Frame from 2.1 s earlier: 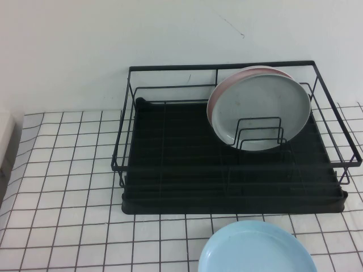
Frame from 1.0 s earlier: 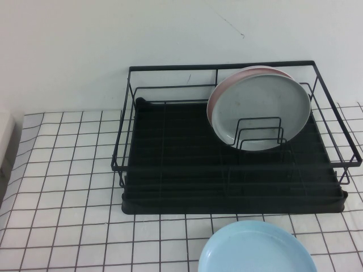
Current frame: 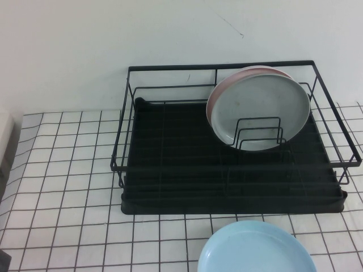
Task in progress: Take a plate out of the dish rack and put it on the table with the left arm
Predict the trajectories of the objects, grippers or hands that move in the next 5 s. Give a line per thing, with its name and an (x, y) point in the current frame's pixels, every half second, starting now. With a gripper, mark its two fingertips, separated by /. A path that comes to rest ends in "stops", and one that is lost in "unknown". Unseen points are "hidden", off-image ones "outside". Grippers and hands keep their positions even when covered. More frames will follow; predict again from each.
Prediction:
gray plate: (261, 112) (261, 112) (261, 112) (261, 112) (261, 112) (261, 112) (260, 105) (264, 88) (271, 127) (278, 167) (281, 206)
robot's left gripper: outside (67, 216)/(67, 216) (144, 133)/(144, 133) (208, 92)/(213, 96) (226, 83)/(236, 95) (228, 89)/(237, 101) (231, 92)/(233, 95) (236, 51)/(239, 55) (242, 51)/(244, 53) (271, 111)/(274, 113) (238, 168)/(241, 170)

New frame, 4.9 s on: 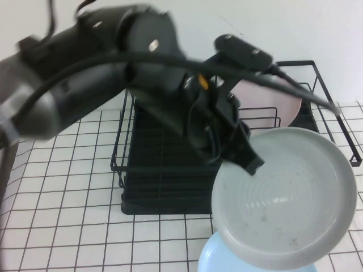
gray plate: (284, 198) (267, 236) (265, 248) (264, 259) (262, 268) (261, 271) stops
robot's left gripper: (243, 155)/(246, 157) (220, 213)/(223, 214) (221, 236)/(224, 237) (219, 248)/(223, 249) (186, 238)/(212, 246) (192, 185)/(193, 185) (142, 193)/(142, 193) (100, 268)/(100, 268) (42, 224)/(42, 224) outside outside

